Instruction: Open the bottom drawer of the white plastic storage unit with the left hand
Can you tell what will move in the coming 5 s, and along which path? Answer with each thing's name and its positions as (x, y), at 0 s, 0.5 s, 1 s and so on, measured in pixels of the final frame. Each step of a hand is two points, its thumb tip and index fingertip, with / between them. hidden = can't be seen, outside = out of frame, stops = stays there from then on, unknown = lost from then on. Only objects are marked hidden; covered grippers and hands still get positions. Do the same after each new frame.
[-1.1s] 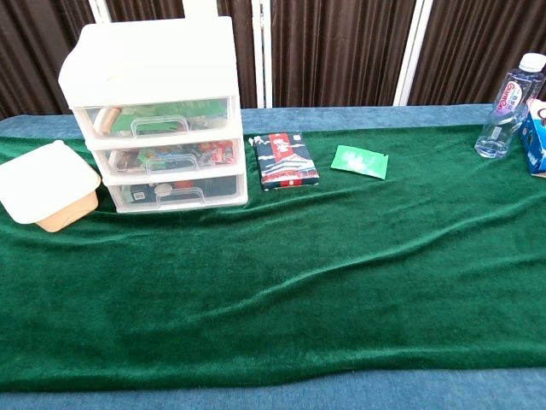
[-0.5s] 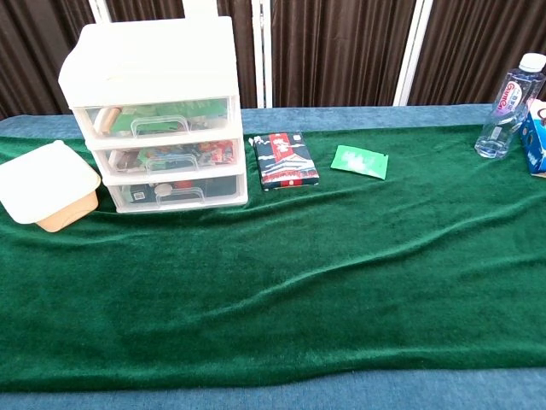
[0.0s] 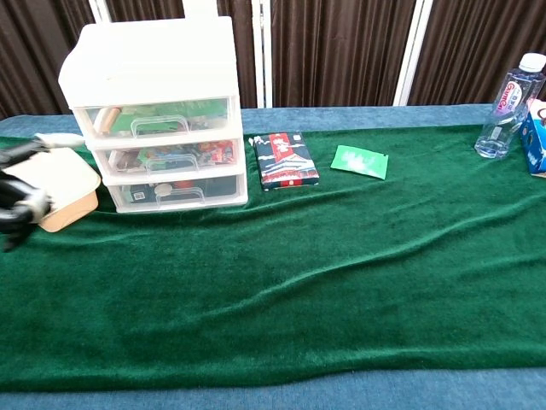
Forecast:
left robot hand: (43, 191)/(84, 139) (123, 194)/(151, 158) (156, 196)/(177, 164) (164, 196)/(183, 167) (167, 193)/(185, 165) (173, 192)/(191, 166) (176, 192)/(197, 169) (176, 198)/(200, 174) (173, 205)/(199, 180) (159, 211)/(190, 185) (136, 215)/(168, 176)

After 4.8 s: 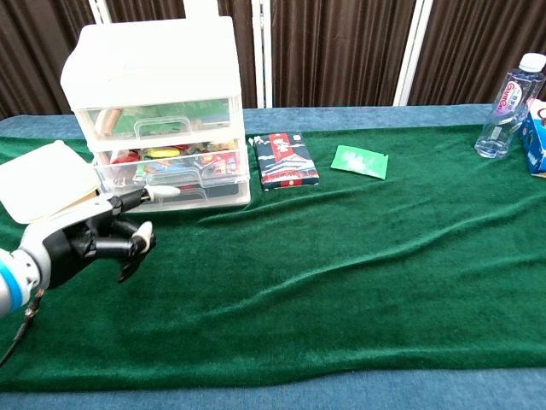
clear plastic drawer with colorful items: (172, 166) (172, 166) (172, 166) (172, 166) (174, 169) (175, 173) (176, 177) (178, 179) (180, 182) (176, 182) (172, 181)
left robot hand: (148, 223)/(180, 191) (116, 203)/(151, 152) (89, 180)/(121, 131) (118, 185)/(145, 144) (131, 189)/(161, 168) (133, 190)/(164, 184) (133, 192)/(164, 192) (134, 198)/(165, 198) (134, 205)/(166, 205) (135, 203)/(169, 183) (135, 201)/(170, 164)

